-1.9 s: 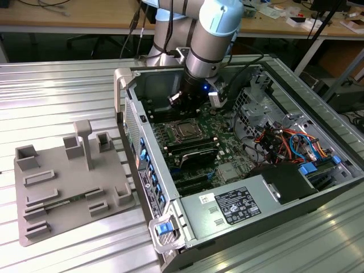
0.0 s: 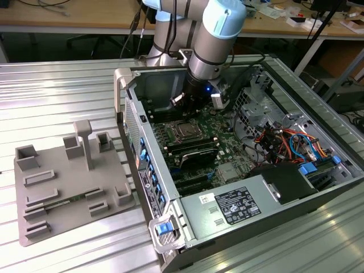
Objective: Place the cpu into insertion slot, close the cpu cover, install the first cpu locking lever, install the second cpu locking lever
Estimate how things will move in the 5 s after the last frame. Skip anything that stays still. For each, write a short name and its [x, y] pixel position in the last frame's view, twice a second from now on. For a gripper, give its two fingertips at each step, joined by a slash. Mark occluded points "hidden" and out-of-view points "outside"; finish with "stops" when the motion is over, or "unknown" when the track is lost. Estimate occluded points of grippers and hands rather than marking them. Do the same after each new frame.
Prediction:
gripper: [186, 119]/[185, 119] [186, 119]/[186, 119] [187, 120]/[186, 120] [187, 119]/[186, 119] [188, 116]/[188, 116] [190, 119]/[190, 119] [193, 123]/[193, 123] [195, 123]/[194, 123] [196, 120]/[196, 120] stops

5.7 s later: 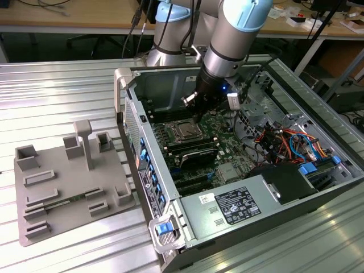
gripper: [196, 120]/[196, 120] [197, 121]/[197, 121] [198, 122]/[198, 122] [201, 124]/[201, 124] [202, 128]/[202, 128] [204, 130]/[203, 130] [202, 131]/[202, 131] [202, 133]/[202, 133] [203, 134]/[202, 134] stops

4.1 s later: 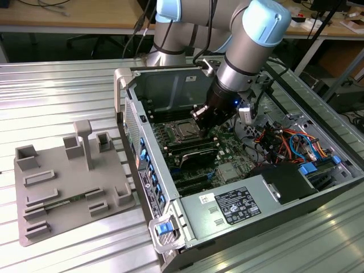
metal cpu locking lever: [208, 132] [208, 132] [208, 132] [206, 132] [203, 132] [200, 133] [198, 133] [195, 134] [194, 135] [193, 136] [191, 137]
gripper: [203, 134]/[202, 134] [203, 135]/[203, 135] [202, 136]/[202, 136] [201, 137]/[201, 138] [198, 138]/[197, 138] [194, 139]/[194, 139] [192, 140]/[191, 140] [188, 141]/[188, 141] [186, 141]/[186, 141] [183, 142]/[183, 142] [181, 142]/[181, 142]

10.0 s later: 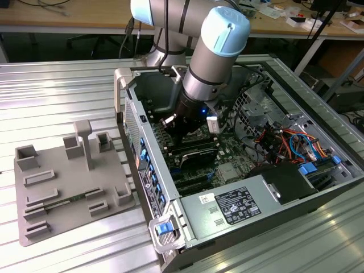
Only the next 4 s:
gripper: [176, 141]/[176, 142] [176, 141]/[176, 141] [176, 141]/[176, 141] [176, 141]/[176, 141] [176, 141]/[175, 141] [176, 142]/[175, 142] [176, 140]/[176, 140] [181, 139]/[180, 139] [186, 138]/[186, 138]

